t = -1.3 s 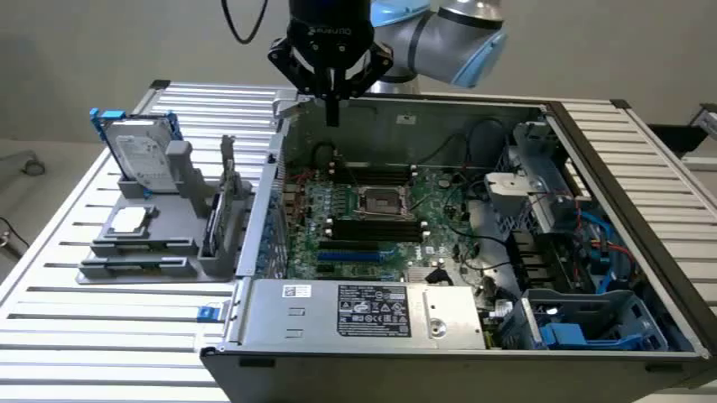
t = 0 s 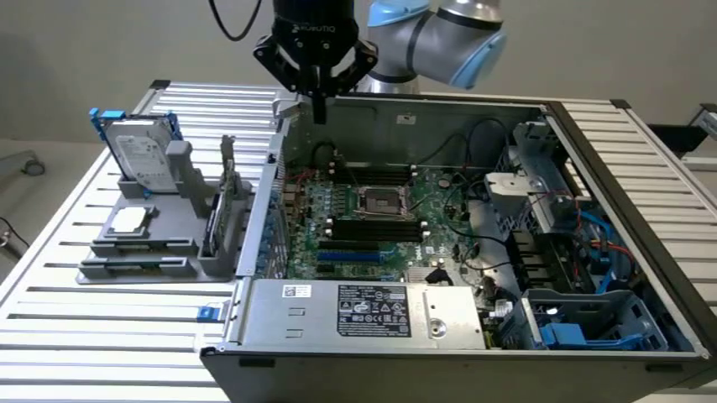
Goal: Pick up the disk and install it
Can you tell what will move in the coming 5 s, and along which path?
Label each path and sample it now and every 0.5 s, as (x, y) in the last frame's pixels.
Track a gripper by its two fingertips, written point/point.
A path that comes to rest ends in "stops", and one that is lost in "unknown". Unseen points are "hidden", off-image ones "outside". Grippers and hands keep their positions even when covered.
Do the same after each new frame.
gripper: (323, 125)/(322, 125) (306, 121)/(306, 121) (289, 117)/(288, 117) (270, 114)/(270, 114) (253, 111)/(252, 111) (236, 108)/(235, 108) (218, 106)/(218, 106) (202, 103)/(202, 103) (186, 100)/(185, 100) (170, 97)/(169, 97) (155, 95)/(154, 94)

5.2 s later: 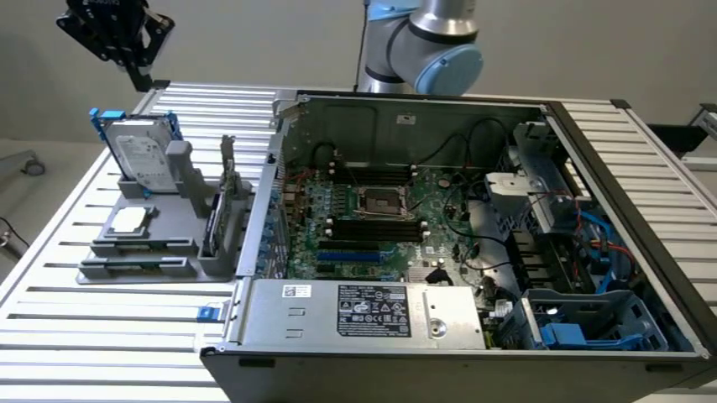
gripper: (148, 93)/(148, 93) (133, 91)/(133, 91) (119, 88)/(118, 88) (109, 87)/(109, 87) stops

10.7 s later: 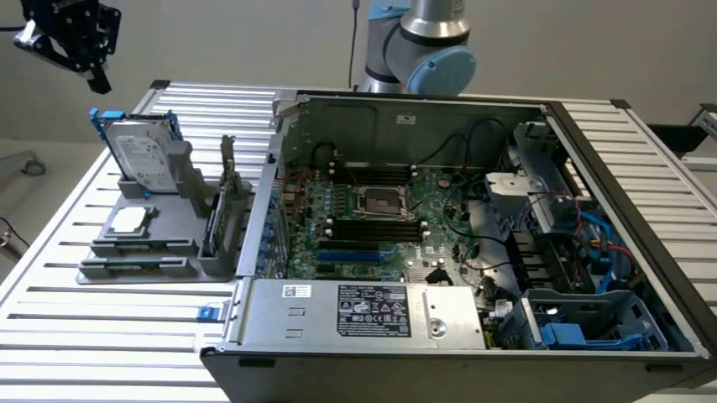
gripper: (105, 96)/(105, 96) (105, 97)/(105, 97) (105, 97)/(105, 98) (105, 98)/(105, 98) (105, 98)/(105, 98) (105, 98)/(105, 99) (106, 98)/(106, 99) (109, 95)/(106, 101) (108, 92)/(103, 105) (109, 97)/(104, 109) (112, 101)/(105, 114)

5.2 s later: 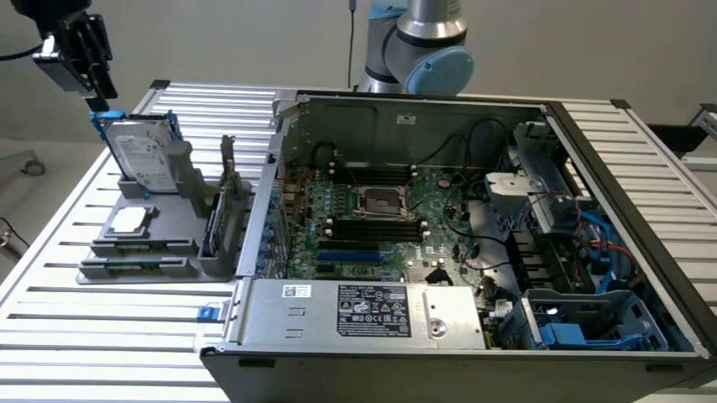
gripper: (113, 102)/(105, 115) (113, 107)/(106, 120) (115, 110)/(107, 123) (117, 112)/(109, 125) (118, 111)/(110, 124) (119, 110)/(110, 125) (121, 112)/(110, 129) (123, 116)/(113, 133) (125, 121)/(115, 137) (127, 124)/(117, 141) (129, 128)/(119, 144)

